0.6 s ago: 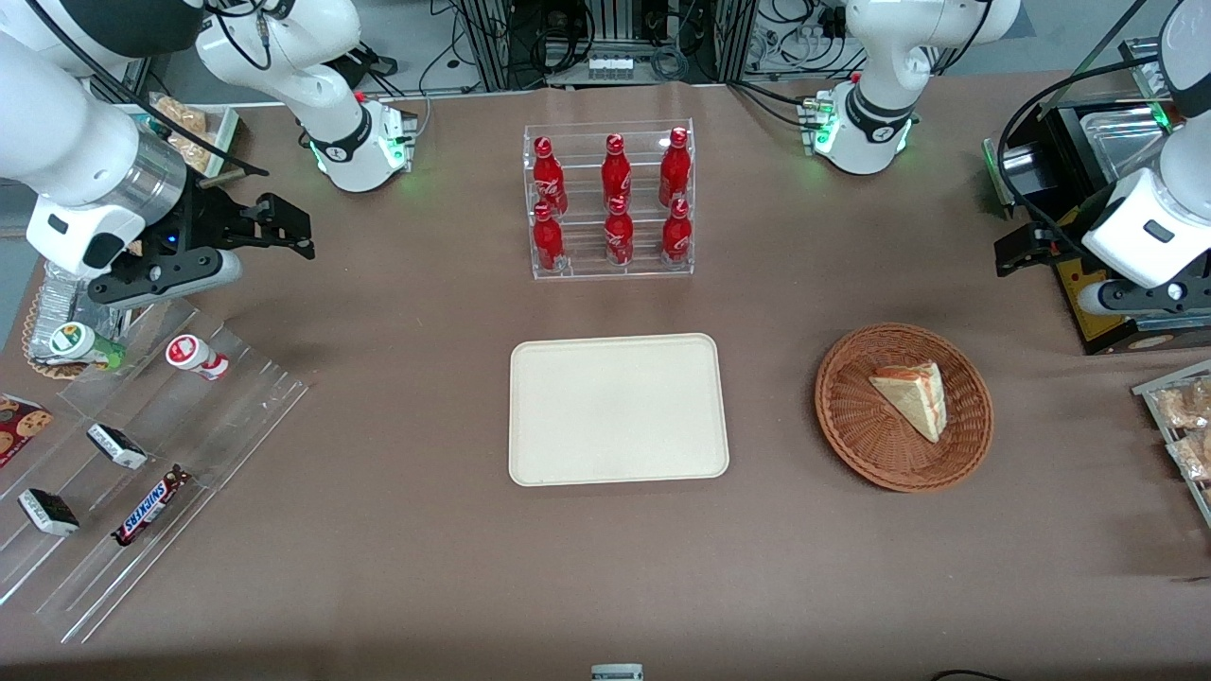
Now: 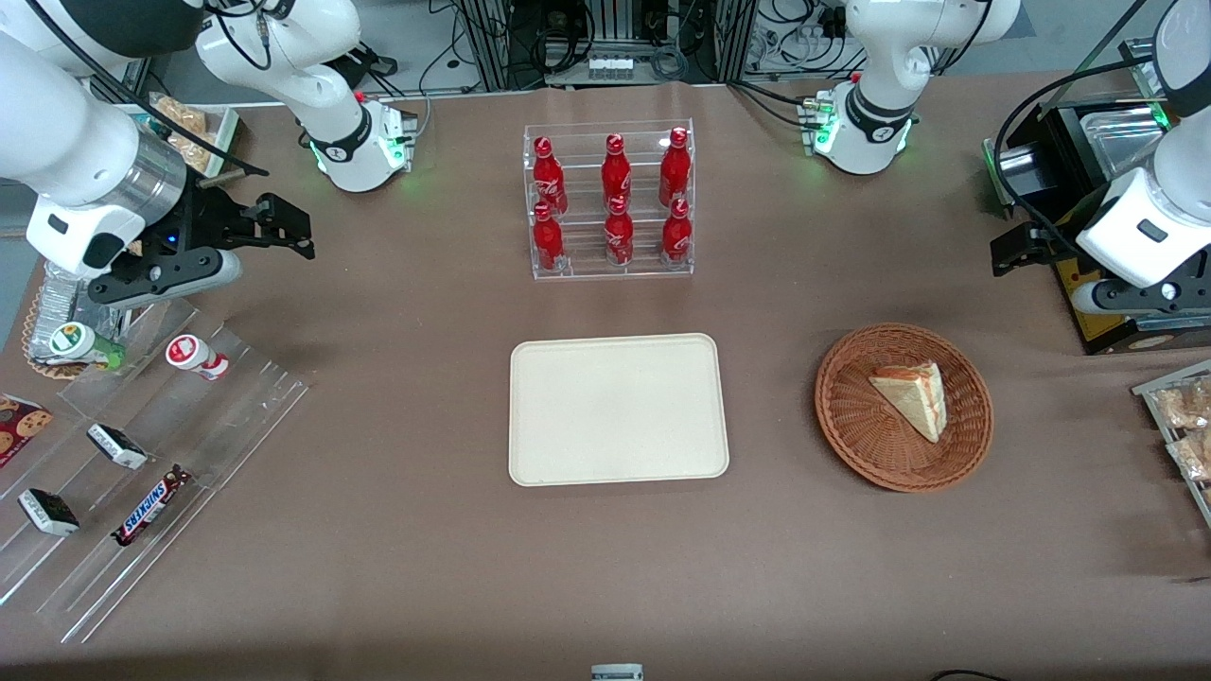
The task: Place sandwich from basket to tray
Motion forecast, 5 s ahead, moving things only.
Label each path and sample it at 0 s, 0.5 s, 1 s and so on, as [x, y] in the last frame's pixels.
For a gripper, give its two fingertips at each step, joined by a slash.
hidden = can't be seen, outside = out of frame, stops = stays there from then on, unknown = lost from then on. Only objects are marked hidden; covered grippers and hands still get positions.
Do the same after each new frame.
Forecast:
triangular sandwich: [914, 397] [914, 397] [914, 397] [914, 397] [914, 397] [914, 397] [917, 400] [920, 403] [823, 407] [726, 411] [652, 407]
gripper: [998, 269]/[1076, 266] [995, 269]/[1073, 267] [976, 272]/[1050, 270] [934, 319]/[998, 318] [918, 369]/[975, 355] [908, 395]/[948, 363] [908, 391]/[937, 360] [925, 387]/[932, 378] [888, 390]/[894, 385] [743, 386]/[749, 382] [628, 376]/[634, 374]

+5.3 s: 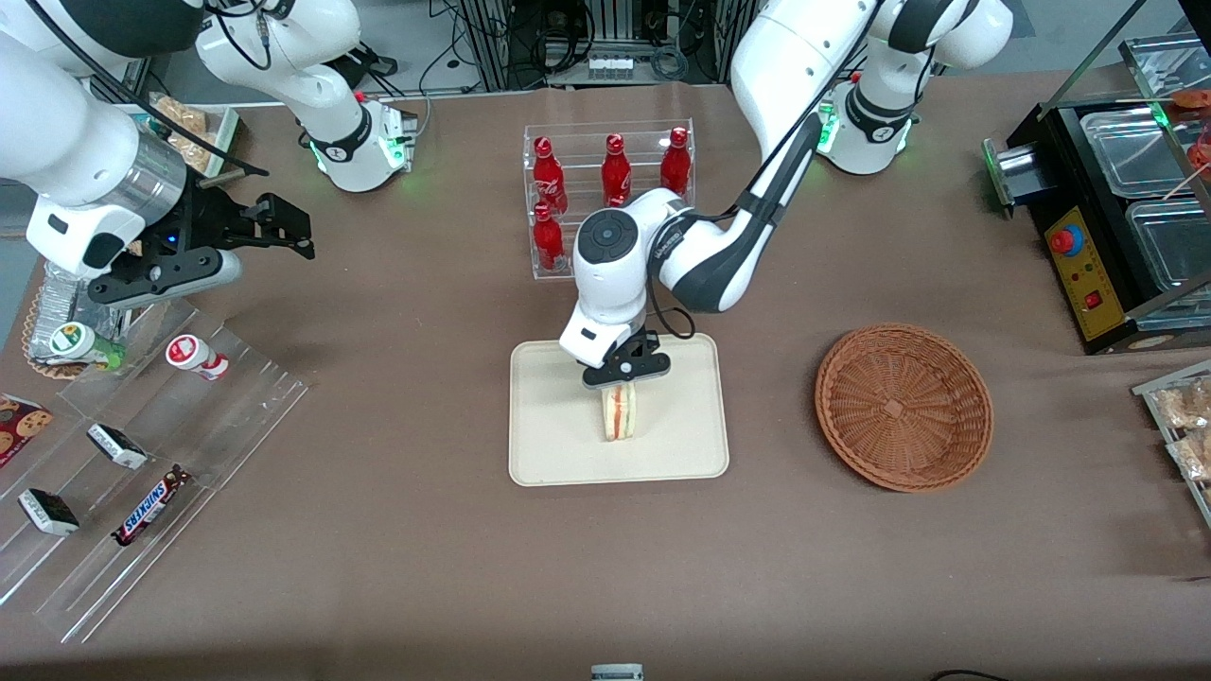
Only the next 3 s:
gripper: [616, 373]/[622, 372] [618, 375]/[626, 373] [593, 376]/[640, 368] [637, 338]/[699, 324] [757, 361]/[820, 339] [893, 335]/[961, 320] [1026, 285]/[1099, 281]

